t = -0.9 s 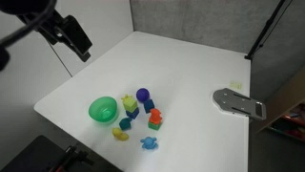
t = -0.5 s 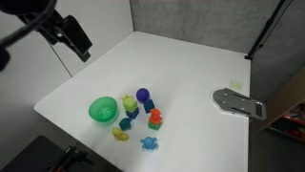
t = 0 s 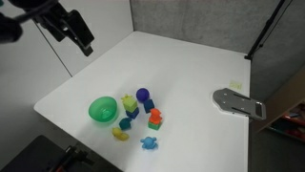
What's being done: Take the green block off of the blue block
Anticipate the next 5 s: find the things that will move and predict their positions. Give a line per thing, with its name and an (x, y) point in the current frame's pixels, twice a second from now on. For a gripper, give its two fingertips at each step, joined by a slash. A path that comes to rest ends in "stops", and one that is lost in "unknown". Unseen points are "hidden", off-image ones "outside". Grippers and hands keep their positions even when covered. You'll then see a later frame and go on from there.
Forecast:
light green block: (130, 104) (130, 104) (130, 104) (130, 104) (130, 104) (130, 104) (130, 104) (130, 104) (131, 98) (135, 85) (142, 78)
gripper: (89, 56)/(63, 42) (106, 60)/(87, 50) (117, 78)/(102, 69) (125, 91)/(110, 83) (126, 93)/(113, 85) (129, 98)/(117, 91) (135, 102)/(124, 96) (137, 104)/(127, 99) (138, 98)/(131, 95) (141, 84)/(135, 79) (148, 78)/(145, 72)

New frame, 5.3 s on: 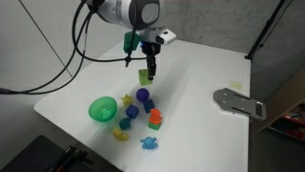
light green block: (145, 77) (154, 80) (162, 86) (167, 96) (170, 108) (172, 119) (173, 122) stops
gripper: (151, 80)/(150, 73) (156, 82)/(159, 75) (168, 89)/(172, 82) (175, 98)/(178, 91) (173, 112)/(177, 105) (172, 119)/(176, 110) (168, 98)/(168, 86) (151, 82)/(145, 71) (139, 71)/(126, 63) (119, 55)/(99, 50) (100, 30)/(75, 27)

